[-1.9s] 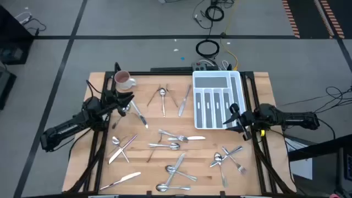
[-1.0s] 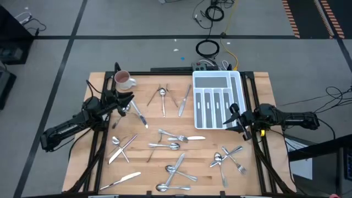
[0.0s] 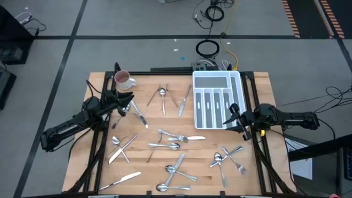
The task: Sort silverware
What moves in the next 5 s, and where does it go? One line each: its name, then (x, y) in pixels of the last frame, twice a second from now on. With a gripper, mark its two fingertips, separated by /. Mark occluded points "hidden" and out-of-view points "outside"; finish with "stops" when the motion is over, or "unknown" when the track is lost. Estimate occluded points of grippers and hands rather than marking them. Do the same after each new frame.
robot's left gripper: (134, 93)/(135, 96) (134, 93)/(135, 96) (134, 93)/(135, 96) (130, 89)/(131, 92) (100, 85)/(97, 89) (98, 74)/(95, 79) (125, 77)/(125, 81) stops
robot's right gripper: (225, 129)/(223, 124) (228, 127)/(225, 123) (236, 119)/(233, 114) (244, 108)/(240, 104) (252, 96)/(249, 91) (214, 108)/(213, 102) (182, 107)/(183, 99) (171, 93)/(178, 86) (171, 104)/(177, 97) (176, 107)/(181, 103) (177, 104)/(178, 104)

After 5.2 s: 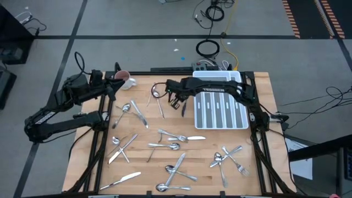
silver fork: (172, 92) (201, 91) (231, 102) (235, 107) (233, 107) (235, 107) (237, 108) (239, 111) stops
robot's right gripper: (181, 96)/(181, 96) (212, 97)/(212, 97) (245, 118)/(245, 118) (242, 116)/(242, 116) (240, 115)/(240, 115) (242, 113)/(242, 113) (244, 117)/(244, 117) (242, 119)/(242, 119) (241, 119)/(245, 117) (243, 119)/(248, 116) (225, 117)/(229, 113)

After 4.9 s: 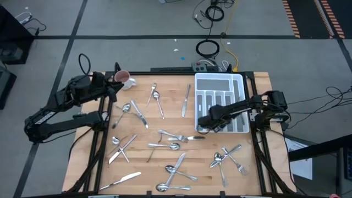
robot's right gripper: (226, 120)/(231, 116) (232, 107)/(234, 106) (227, 109)/(227, 109) (237, 106)/(237, 106) (242, 99)/(242, 99) (241, 99)/(241, 99) (240, 105)/(240, 105) (236, 101)/(236, 101) (233, 100)/(233, 100) (236, 104)/(236, 104) (233, 104)/(233, 104)

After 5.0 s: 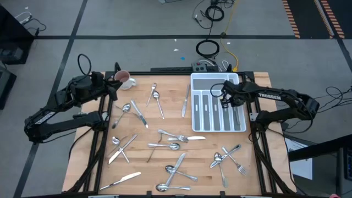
silver fork: (236, 111) (236, 111) (236, 111) (237, 111) (237, 111) (237, 111) (233, 110) (231, 110) (231, 110) stops

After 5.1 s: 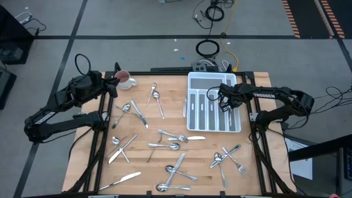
silver fork: (151, 93) (151, 93) (151, 93) (151, 93) (151, 93) (151, 93) (151, 93) (153, 92) (159, 86) (171, 78) (163, 91)
robot's left gripper: (118, 78)/(121, 79) (118, 78)/(121, 79) (126, 79)/(129, 80) (148, 86)/(151, 87) (151, 88)/(154, 89) (149, 85)/(155, 86) (151, 87)/(157, 88) (155, 89)/(156, 89) (159, 83)/(160, 83) (176, 67)/(176, 67) (171, 84)/(170, 84)
robot's right gripper: (233, 104)/(233, 104) (237, 101)/(237, 101) (227, 84)/(227, 84) (226, 78)/(227, 77) (230, 82)/(234, 78) (229, 82)/(234, 77) (228, 80)/(232, 76) (228, 80)/(233, 75) (226, 75)/(230, 71) (214, 69)/(217, 66) (205, 73)/(206, 69)

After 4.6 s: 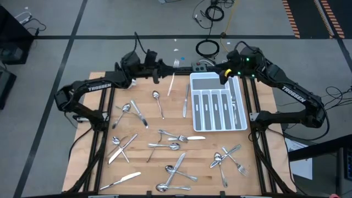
silver fork: (173, 76) (161, 95) (149, 114) (142, 125) (152, 124) (157, 123) stops
robot's left gripper: (178, 69)/(178, 70) (164, 88)/(164, 88) (147, 112)/(147, 112) (145, 123)/(144, 123) (158, 121)/(158, 121) (164, 119)/(163, 119) stops
robot's right gripper: (212, 69)/(214, 66) (203, 74)/(203, 69) (191, 81)/(187, 76) (179, 96)/(174, 90) (184, 101)/(179, 95) (182, 111)/(177, 105) (178, 117)/(173, 112) (175, 115)/(170, 110) (170, 112)/(168, 110) (167, 111)/(167, 111) (175, 112)/(172, 107)

